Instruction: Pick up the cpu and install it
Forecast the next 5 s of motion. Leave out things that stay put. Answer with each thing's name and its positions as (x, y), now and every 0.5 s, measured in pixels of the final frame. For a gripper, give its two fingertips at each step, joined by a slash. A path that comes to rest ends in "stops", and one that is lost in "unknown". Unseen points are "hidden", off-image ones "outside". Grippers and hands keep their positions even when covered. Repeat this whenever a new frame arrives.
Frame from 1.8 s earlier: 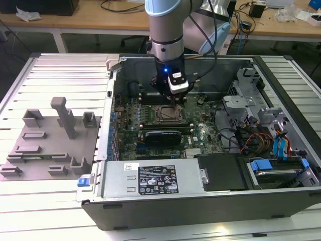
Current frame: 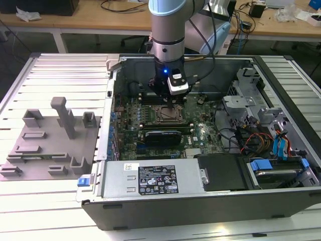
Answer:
gripper: (170, 108)/(170, 108) (170, 110)/(170, 110) (170, 111)/(169, 111) (170, 111)/(170, 111) (170, 113)/(169, 113) (169, 114)/(169, 114) (168, 114)/(168, 114) (168, 114)/(168, 114) (169, 113)/(169, 113) (171, 108)/(171, 108) (172, 109)/(172, 109)

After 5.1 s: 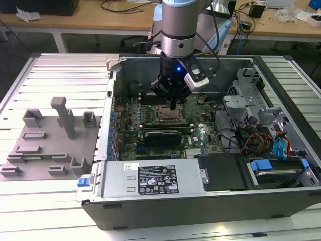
gripper: (172, 109)/(172, 109) (172, 110)/(172, 110) (172, 110)/(172, 110) (172, 111)/(171, 111) (171, 113)/(171, 113) (171, 114)/(171, 114) (171, 115)/(171, 115) (171, 116)/(171, 116) (171, 116)/(171, 116) (169, 117)/(169, 118) (167, 119)/(167, 119)

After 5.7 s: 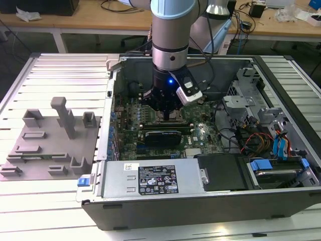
gripper: (166, 120)/(166, 120) (164, 120)/(164, 120) (161, 120)/(161, 120) (161, 121)/(160, 121) (161, 123)/(161, 123) (161, 122)/(161, 122) (160, 122)/(160, 122) (159, 123)/(158, 123) stops

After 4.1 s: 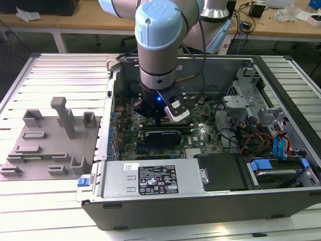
gripper: (158, 123)/(158, 123) (157, 123)/(157, 123) (157, 122)/(157, 122) (157, 122)/(157, 122) (157, 121)/(157, 121) (157, 119)/(157, 119) (161, 119)/(160, 119) stops

